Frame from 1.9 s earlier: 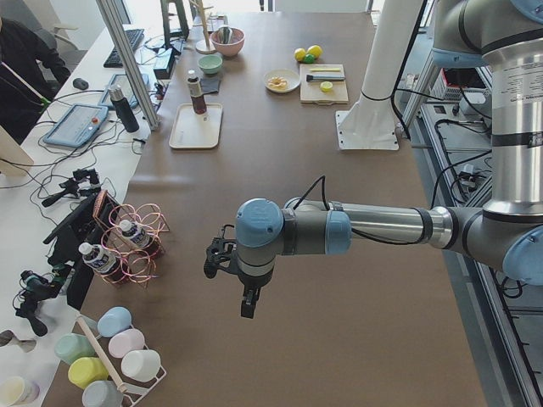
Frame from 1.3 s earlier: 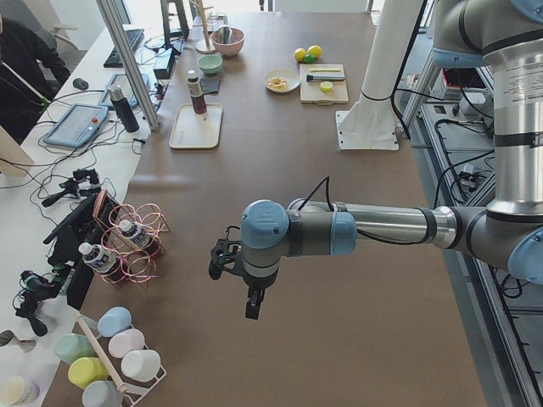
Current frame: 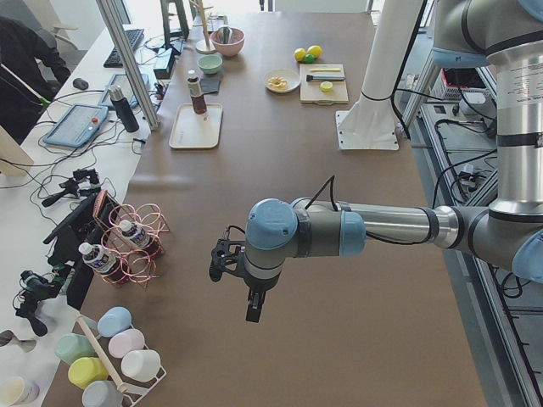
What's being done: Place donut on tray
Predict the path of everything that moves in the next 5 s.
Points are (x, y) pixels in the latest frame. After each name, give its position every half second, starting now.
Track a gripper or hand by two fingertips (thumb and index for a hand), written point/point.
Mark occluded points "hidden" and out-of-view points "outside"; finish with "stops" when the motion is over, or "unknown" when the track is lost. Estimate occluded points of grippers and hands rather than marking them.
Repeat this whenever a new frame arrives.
round cream plate: (282, 81) (282, 81) (282, 81) (282, 81) (282, 81) (282, 81) (282, 81) (282, 81) (284, 79) (279, 73) (270, 65)
golden twisted donut: (277, 82) (277, 82) (277, 82) (277, 82) (277, 82) (277, 82) (277, 82) (277, 82) (280, 81) (274, 75) (266, 67)
robot's left gripper: (253, 314)/(260, 280) (249, 312)/(256, 278) (248, 310)/(256, 276) (250, 309)/(260, 275) (249, 307)/(257, 273) (247, 306)/(254, 272) (247, 306)/(254, 272) (247, 305)/(253, 271) (246, 304)/(253, 269) (245, 303)/(252, 268) (237, 298)/(245, 264)
robot's right gripper: (263, 13)/(263, 5) (260, 13)/(260, 7) (257, 21)/(256, 16) (262, 42)/(260, 38) (269, 61)/(267, 57) (275, 71)/(274, 68) (277, 73)/(276, 70) (279, 76)/(278, 73) (281, 74)/(280, 74) (282, 66)/(282, 66) (269, 60)/(269, 60)

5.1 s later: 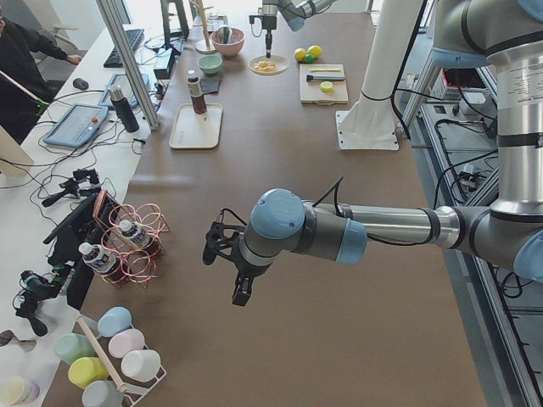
round cream plate: (269, 64) (256, 78) (257, 88) (259, 97) (256, 98) stops
golden twisted donut: (265, 66) (251, 80) (252, 90) (253, 99) (248, 101) stops
person's hand: (80, 57)/(82, 61) (44, 57)/(48, 62) (48, 56)/(52, 61) (54, 56)/(58, 61) (57, 58)/(61, 63) (60, 60)/(64, 64) (59, 61)/(63, 66) (51, 62)/(55, 67) (43, 63)/(47, 68) (34, 61)/(38, 67) (25, 59)/(28, 64)
robot's left gripper: (235, 297)/(243, 262) (218, 265)/(223, 233) (212, 209)/(212, 181) (223, 159)/(220, 135) (231, 135)/(229, 113) (239, 127)/(238, 105) (246, 124)/(245, 102) (248, 119)/(248, 107) (248, 115)/(248, 111) stops
robot's right gripper: (267, 60)/(267, 60) (258, 70)/(258, 69) (259, 80)/(259, 80) (261, 86)/(262, 86) (260, 89)/(260, 89) (256, 89)/(256, 88) (252, 86)/(252, 86) (251, 85)/(251, 85) (251, 85)/(251, 85) (252, 85)/(252, 85) (250, 84)/(253, 81)

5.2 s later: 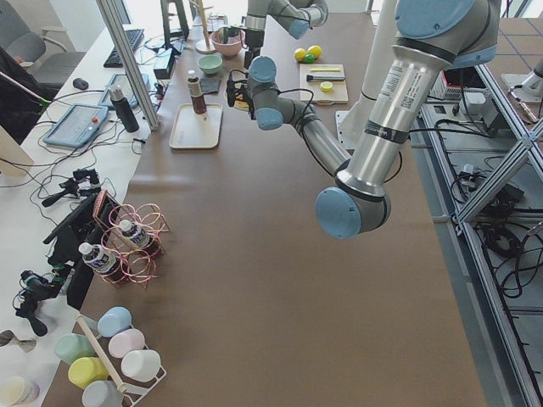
round cream plate: (252, 96) (241, 105) (228, 113) (209, 118) (194, 120) (189, 116) (189, 119) (188, 121) (190, 123) (192, 125) (194, 126)
golden twisted donut: (245, 101) (236, 110) (222, 117) (204, 121) (189, 123) (186, 118) (185, 121) (184, 124) (187, 126) (189, 128) (191, 130)
robot's left gripper: (250, 114)/(250, 113) (249, 121)/(248, 120) (231, 132)/(231, 131) (215, 142)/(215, 141) (203, 133)/(202, 131) (200, 128)/(200, 127) (202, 125)/(202, 124) (204, 135)/(203, 134) (205, 136)/(205, 135) (210, 139)/(202, 128) (209, 136)/(198, 119)
robot's right gripper: (248, 81)/(253, 77) (240, 67)/(247, 65) (233, 58)/(241, 56) (228, 52)/(233, 47) (228, 35)/(230, 27) (236, 23)/(235, 14) (242, 21)/(242, 14) stops

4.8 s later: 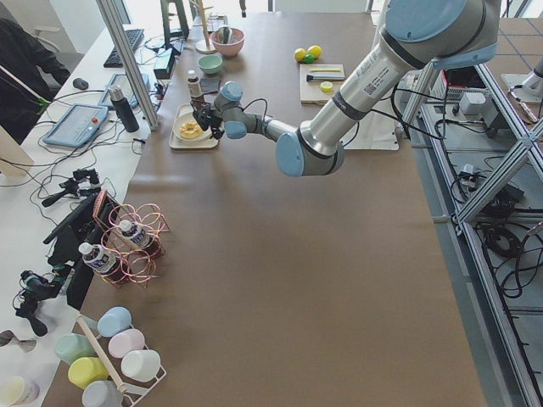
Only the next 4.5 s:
robot's left gripper: (210, 138)/(199, 122) (212, 136)/(201, 118) (215, 149)/(209, 131) (210, 202)/(211, 181) (208, 261)/(216, 235) (223, 289)/(230, 259) (225, 293)/(231, 263) (220, 297)/(227, 266) (221, 302)/(228, 272) (222, 305)/(228, 274)
robot's right gripper: (245, 19)/(245, 12) (247, 19)/(248, 12) (258, 15)/(258, 6) (271, 9)/(270, 0) (273, 11)/(273, 3) (270, 15)/(270, 7) stops

